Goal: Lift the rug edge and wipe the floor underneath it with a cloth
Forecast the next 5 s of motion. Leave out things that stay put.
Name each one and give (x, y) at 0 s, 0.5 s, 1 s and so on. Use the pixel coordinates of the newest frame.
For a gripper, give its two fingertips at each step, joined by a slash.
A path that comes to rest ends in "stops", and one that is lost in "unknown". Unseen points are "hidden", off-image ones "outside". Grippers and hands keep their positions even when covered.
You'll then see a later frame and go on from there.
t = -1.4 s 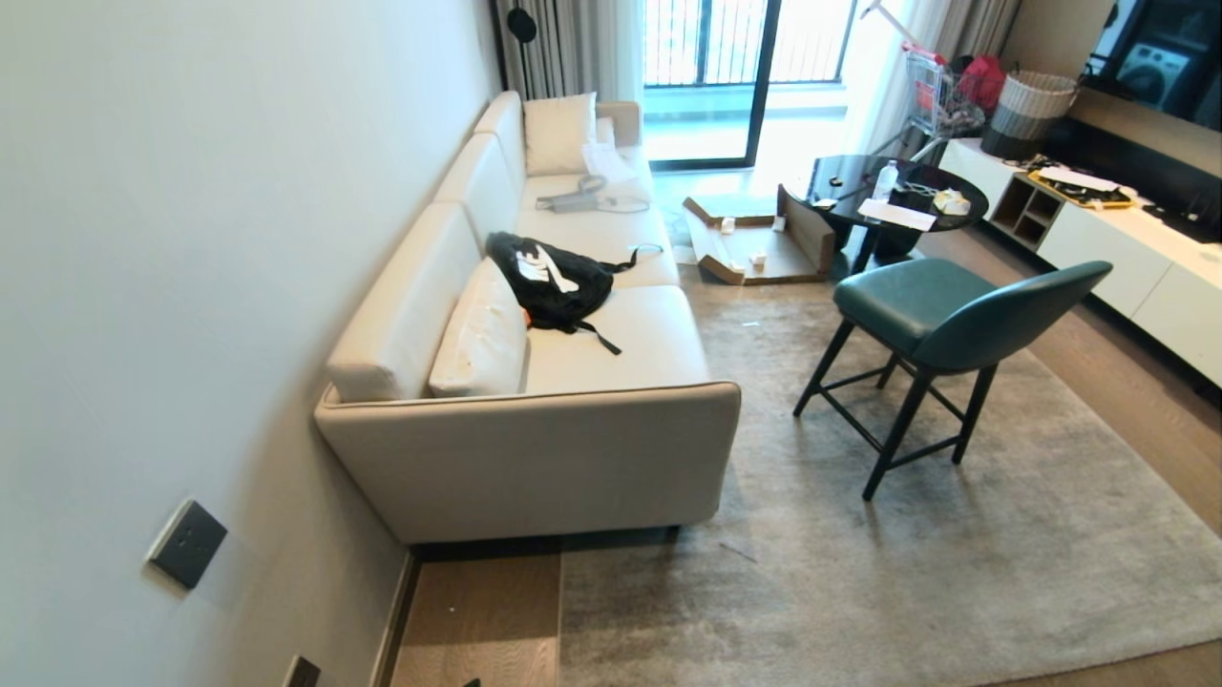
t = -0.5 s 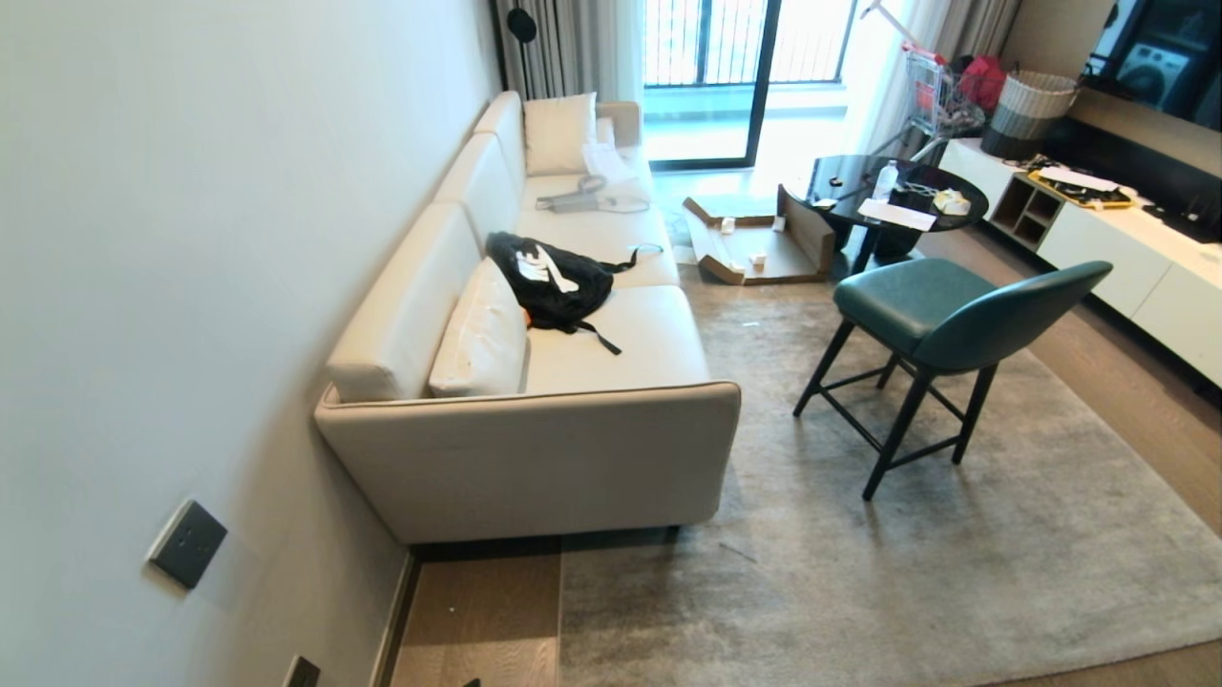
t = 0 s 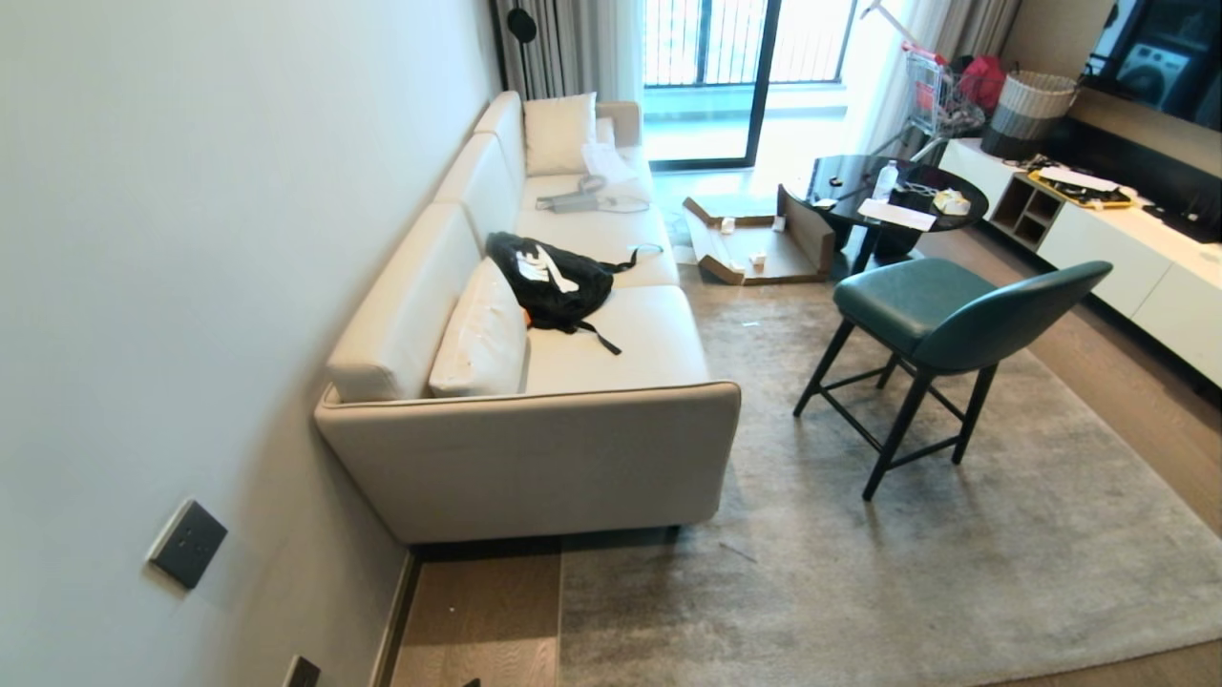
orange and grey cloth: (472, 683) (472, 683) (472, 683) (471, 683) (467, 682) (462, 681) (452, 679) (441, 677) (430, 675) (417, 671) (414, 669)

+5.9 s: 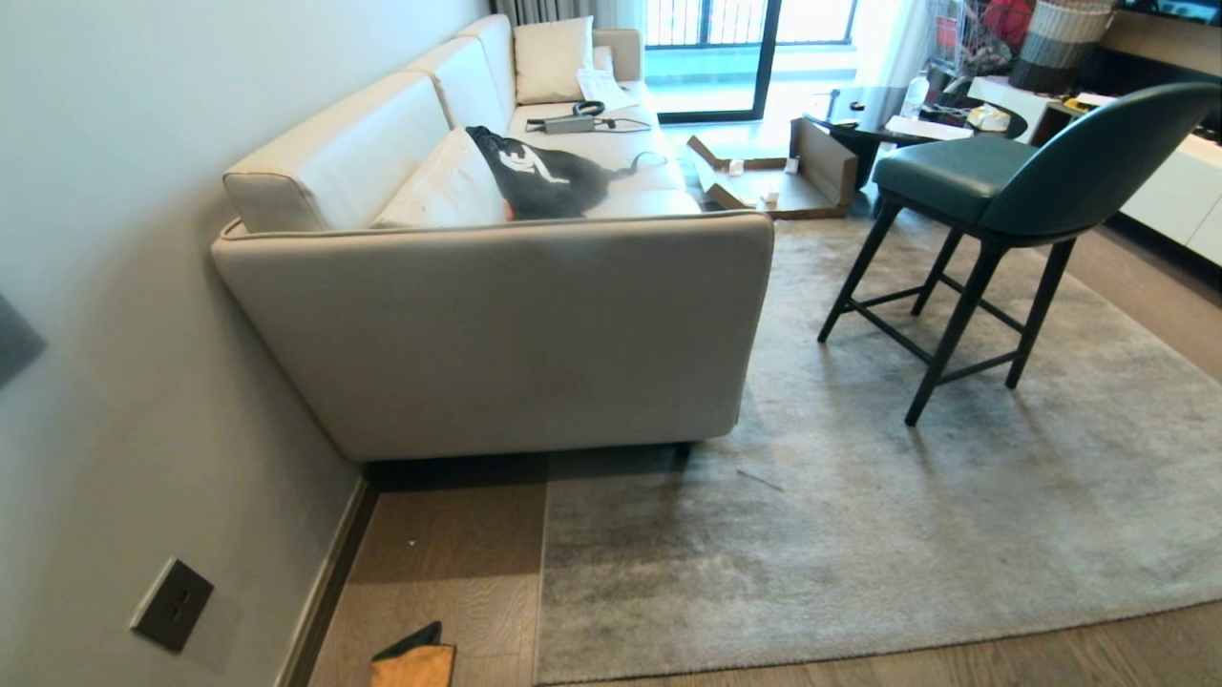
orange and grey cloth: (412, 668) (411, 662) (408, 648) (404, 631) (399, 614) (394, 595) (388, 575) (378, 554) (368, 532) (355, 512) (338, 493)

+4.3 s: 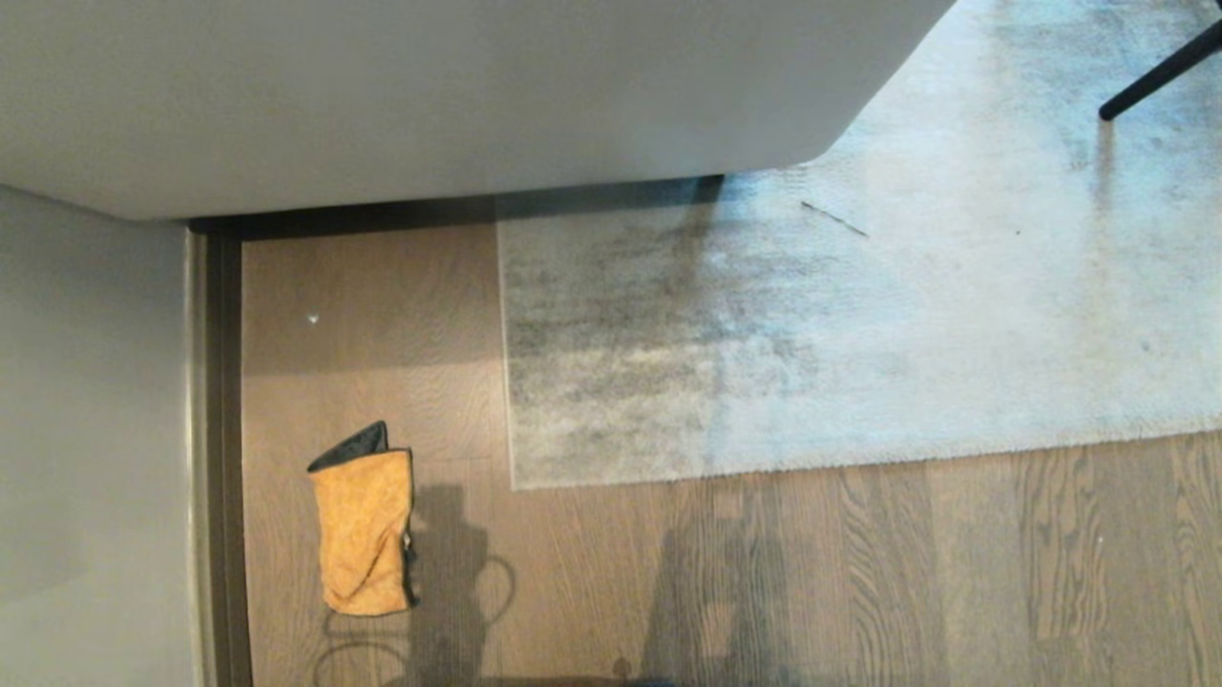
orange and grey cloth: (363, 521) (346, 502) (329, 483) (319, 473) (313, 470) stops
robot's left gripper: outside outside outside outside outside outside outside outside outside outside (137, 685)/(140, 685)

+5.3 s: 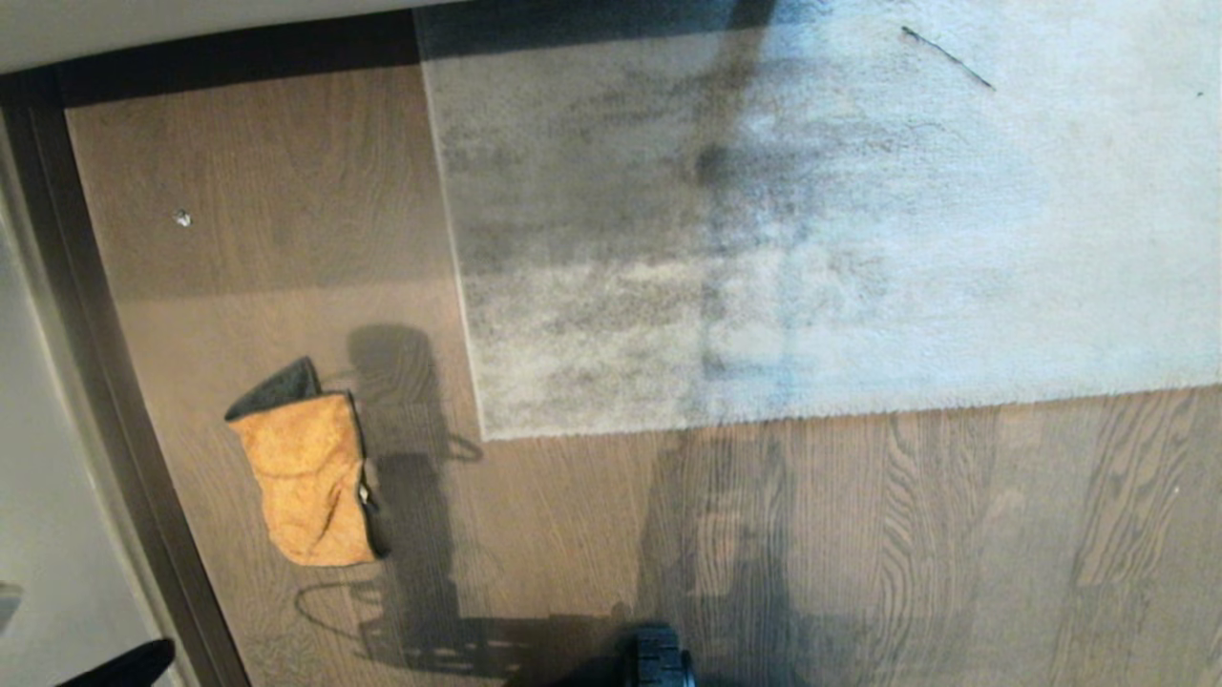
robot's left gripper: (164, 657)/(167, 657) (188, 624)/(212, 622) (183, 637)/(271, 627) (226, 578)/(322, 567) (259, 530)/(351, 523) (268, 541)/(359, 532) (284, 515)/(371, 508) (298, 487)/(381, 483) (279, 477)/(364, 476) (276, 481)/(361, 479) (302, 481)/(350, 481)

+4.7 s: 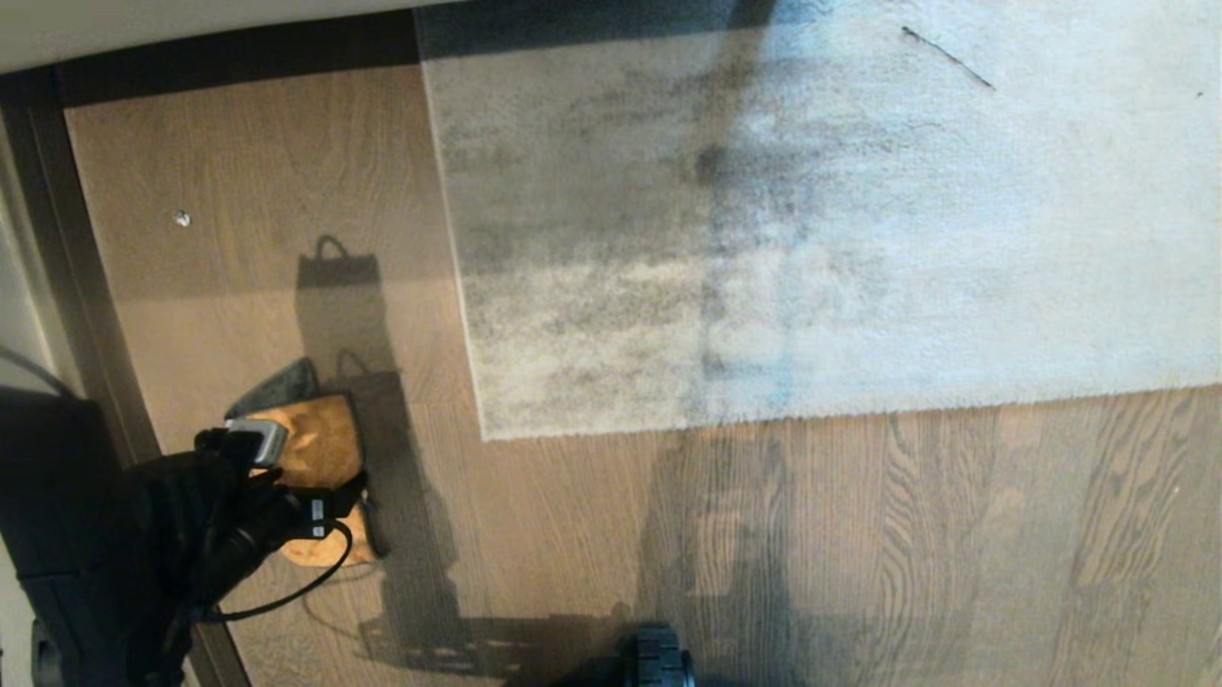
orange and grey cloth: (305, 466) (305, 462) (305, 457) (301, 451) (283, 422) (266, 392) (251, 411) (238, 474) (226, 539) (220, 603) (217, 600)
robot's left gripper: (279, 482)/(364, 481) (313, 482)/(341, 482) (318, 475)/(321, 475) (276, 476)/(280, 476) (222, 476)/(226, 476) (182, 440)/(187, 440) (154, 462)/(159, 462) (120, 513)/(126, 513) (111, 638)/(117, 638) outside outside

